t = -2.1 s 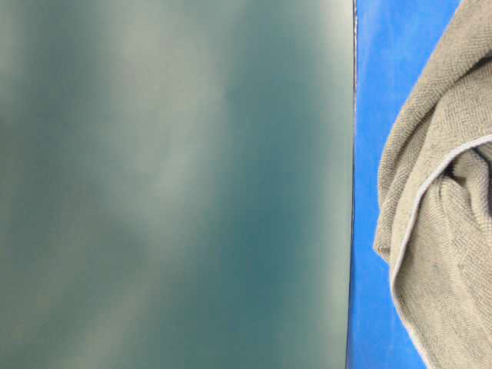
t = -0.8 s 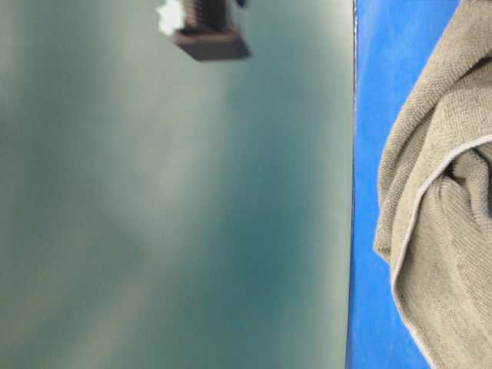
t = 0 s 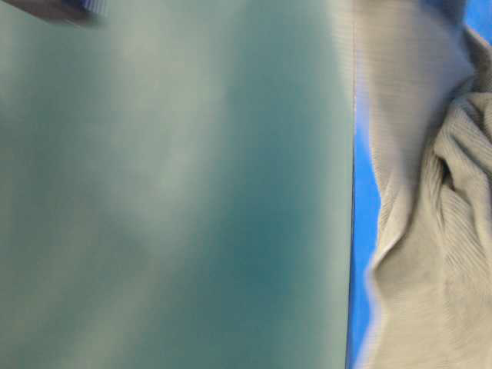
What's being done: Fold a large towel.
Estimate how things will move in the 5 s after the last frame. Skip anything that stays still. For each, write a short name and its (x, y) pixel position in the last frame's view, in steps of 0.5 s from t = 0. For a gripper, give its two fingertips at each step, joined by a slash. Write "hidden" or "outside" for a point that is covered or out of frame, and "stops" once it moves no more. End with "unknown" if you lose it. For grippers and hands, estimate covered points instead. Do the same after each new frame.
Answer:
large grey-beige towel: (429, 184) (319, 184) (224, 185) (209, 186) (255, 184) (301, 184) (348, 183) (412, 183) (449, 183) stops

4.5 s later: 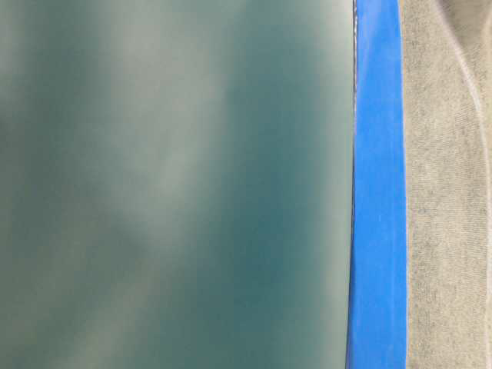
large grey-beige towel: (449, 183) (449, 183) (449, 183) (448, 184) (412, 188) (350, 191) (311, 177) (251, 147) (237, 37) (358, 37) (406, 138)
right gripper: outside outside outside outside outside outside outside (127, 127)/(132, 123) (129, 55)/(133, 51) (244, 85)/(249, 80) (273, 179)/(277, 174)

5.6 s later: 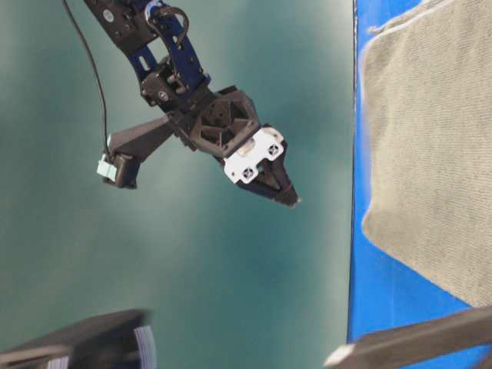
large grey-beige towel: (432, 146) (433, 148) (433, 149) (434, 150) (433, 150) (433, 149) (422, 151) (411, 153) (439, 160) (466, 165) (468, 167)
left gripper: outside outside outside (288, 255)/(281, 254) (374, 231)/(370, 226) (377, 236)/(374, 231) (365, 269)/(361, 264) (353, 303)/(348, 298) outside outside outside
right gripper: (294, 205)/(298, 200) (291, 137)/(296, 133) (288, 69)/(293, 65) (319, 39)/(324, 34) (384, 59)/(389, 52) (380, 56)/(385, 51) (356, 44)/(362, 39) (332, 32)/(339, 26) outside outside outside

